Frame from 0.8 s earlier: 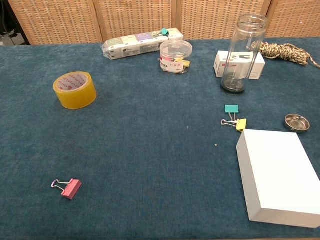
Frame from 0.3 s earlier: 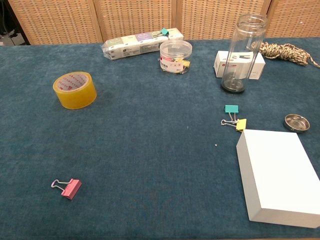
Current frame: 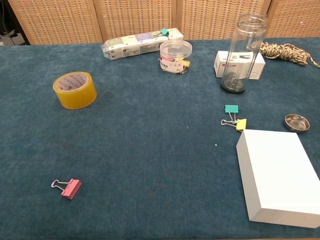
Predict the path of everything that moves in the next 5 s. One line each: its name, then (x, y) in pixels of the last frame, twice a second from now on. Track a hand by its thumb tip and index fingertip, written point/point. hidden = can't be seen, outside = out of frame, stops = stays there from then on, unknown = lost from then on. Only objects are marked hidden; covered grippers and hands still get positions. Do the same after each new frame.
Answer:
small round metal tea strainer: (297, 123) (297, 123) (297, 123) (297, 123) (297, 123) (297, 123) (297, 123) (297, 123) (295, 120) (302, 104) hidden
black and silver robot hand: outside outside (309, 109)/(302, 99) (302, 114)/(296, 104) (294, 121)/(290, 112) (294, 123)/(290, 116) (294, 122)/(293, 117) (294, 121)/(294, 119) (295, 117)/(295, 114) (305, 98)/(305, 95) outside

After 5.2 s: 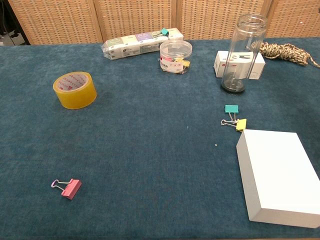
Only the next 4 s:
small round metal tea strainer: hidden hidden (270, 2) (262, 8) (256, 14) (252, 22) stops
black and silver robot hand: outside outside outside outside (258, 6)/(258, 4) (254, 10)/(249, 7) (259, 2)/(253, 1) outside outside

